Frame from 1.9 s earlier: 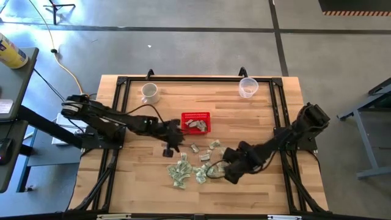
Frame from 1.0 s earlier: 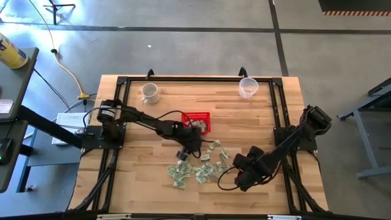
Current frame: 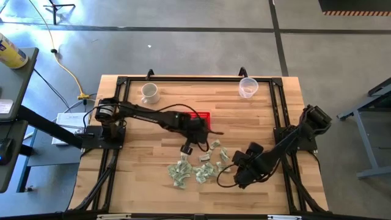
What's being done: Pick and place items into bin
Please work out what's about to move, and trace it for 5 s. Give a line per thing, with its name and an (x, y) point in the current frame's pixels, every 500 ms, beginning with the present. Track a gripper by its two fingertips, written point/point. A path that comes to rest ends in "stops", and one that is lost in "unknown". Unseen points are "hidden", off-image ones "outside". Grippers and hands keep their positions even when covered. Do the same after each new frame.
folded dollar bill: (225, 162) (225, 162) (225, 162) hidden hidden hidden hidden (206, 116) (205, 123) (203, 128) (203, 128)
robot's left gripper: (201, 138)/(201, 139) (200, 118)/(200, 119) (192, 114)/(192, 120) (177, 121)/(178, 127) (167, 127)/(168, 132) (169, 127)/(170, 132) (169, 126)/(171, 132) (171, 126)/(172, 132) (172, 131)/(174, 136) stops
robot's right gripper: (240, 165)/(244, 156) (235, 160)/(240, 152) (229, 158)/(232, 150) (226, 155)/(228, 146) (222, 158)/(227, 151) (225, 161)/(227, 157) (222, 155)/(222, 154) (207, 124)/(207, 124) (200, 124)/(203, 122) (227, 148)/(226, 140) (224, 153)/(221, 142)

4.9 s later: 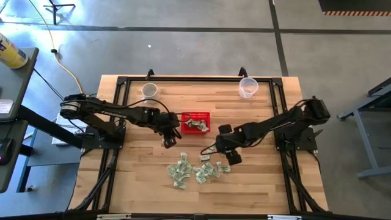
folded dollar bill: hidden (221, 148) (220, 144) (207, 130) (196, 124) stops
robot's left gripper: (174, 132)/(176, 137) (174, 132)/(175, 137) (174, 132)/(175, 137) (173, 134)/(175, 139) (171, 130)/(173, 136) (176, 146)/(176, 151) (178, 153)/(184, 155) (183, 154)/(189, 155) (181, 155)/(187, 157) (178, 156)/(188, 159) (179, 158)/(188, 161)
robot's right gripper: (223, 153)/(220, 143) (224, 150)/(222, 142) (226, 146)/(226, 145) (207, 121)/(207, 121) (200, 122)/(201, 116) (219, 126)/(221, 114) (241, 125)/(248, 116) stops

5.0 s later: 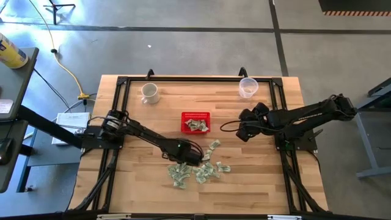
folded dollar bill: (214, 144) (214, 144) (214, 144) (214, 144) (214, 144) (214, 144) (214, 144) (214, 144) (214, 144) (216, 140) (206, 128)
robot's left gripper: (179, 158)/(188, 161) (185, 151)/(185, 151) (196, 127)/(196, 127) (200, 111)/(200, 111) (189, 120)/(189, 121) (189, 123)/(194, 134) (185, 155)/(192, 162) (170, 153)/(177, 158) (160, 149)/(168, 154) (161, 155)/(168, 160) (166, 164)/(173, 169)
robot's right gripper: (241, 123)/(247, 114) (241, 123)/(247, 113) (245, 119)/(252, 109) (250, 117)/(258, 108) (248, 119)/(256, 110) (234, 136)/(234, 124) (230, 150)/(226, 138) (217, 151)/(213, 140) (217, 149)/(214, 140) (220, 143)/(220, 143) (204, 125)/(204, 125)

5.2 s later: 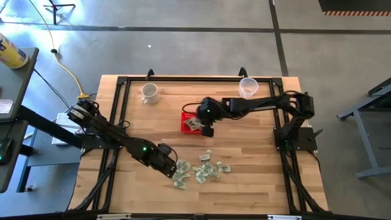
robot's left gripper: (163, 164)/(170, 169) (159, 166)/(170, 170) (167, 171)/(175, 170) (165, 172)/(172, 171) (166, 175)/(170, 174) (174, 164)/(174, 164) (171, 162)/(176, 168) (167, 177)/(178, 177) (173, 175)/(180, 175) (172, 166)/(174, 166) (177, 149)/(177, 149)
robot's right gripper: (198, 122)/(198, 119) (206, 125)/(207, 112) (217, 127)/(220, 114) (226, 129)/(230, 118) (233, 131)/(239, 120) (234, 129)/(240, 119) (240, 128)/(246, 118) stops

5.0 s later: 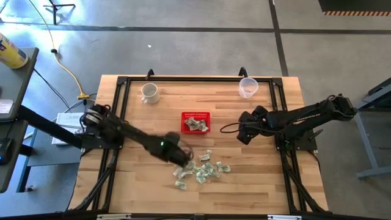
folded dollar bill: (225, 169) (225, 169) (225, 169) (225, 169) (224, 163) (221, 148) (206, 127) (198, 125) stops
folded dollar bill: (219, 166) (219, 166) (219, 166) (219, 166) (219, 160) (217, 146) stops
robot's left gripper: (177, 149)/(177, 149) (192, 117)/(193, 117) (184, 130)/(190, 136) (175, 147)/(181, 152) (173, 146)/(178, 151) (172, 149)/(176, 154) (172, 153)/(176, 157) (167, 163)/(172, 166) (171, 155)/(180, 164) (174, 158)/(179, 166) (176, 157)/(177, 157)
robot's right gripper: (241, 128)/(248, 118) (240, 137)/(247, 127) (236, 156)/(236, 143) (229, 175)/(226, 162) (226, 172)/(226, 165) (226, 146)/(226, 145) (207, 125)/(207, 125) (205, 126)/(204, 119) (218, 129)/(218, 114) (230, 136)/(233, 122) (229, 136)/(232, 122)

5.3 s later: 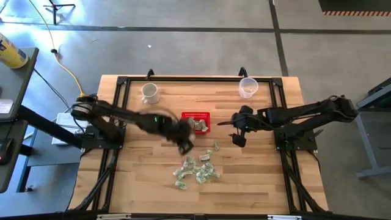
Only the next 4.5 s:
folded dollar bill: (217, 146) (217, 146) hidden hidden hidden hidden hidden (203, 144) hidden hidden
folded dollar bill: (191, 137) (195, 123) (191, 123) stops
robot's left gripper: (188, 141)/(188, 141) (191, 120)/(193, 122) (185, 130)/(191, 136) (182, 137)/(186, 142) (179, 138)/(181, 141) (178, 152)/(180, 155) (176, 172)/(180, 178) (177, 172)/(182, 176) (174, 172)/(178, 175) (172, 170)/(175, 174)
robot's right gripper: (229, 135)/(233, 121) (227, 141)/(231, 126) (215, 147)/(223, 136) (215, 145)/(221, 138) (215, 136)/(215, 135) (198, 125)/(200, 121) (202, 129)/(203, 117) (215, 154)/(210, 145) (203, 148)/(199, 143) (205, 145)/(201, 140)

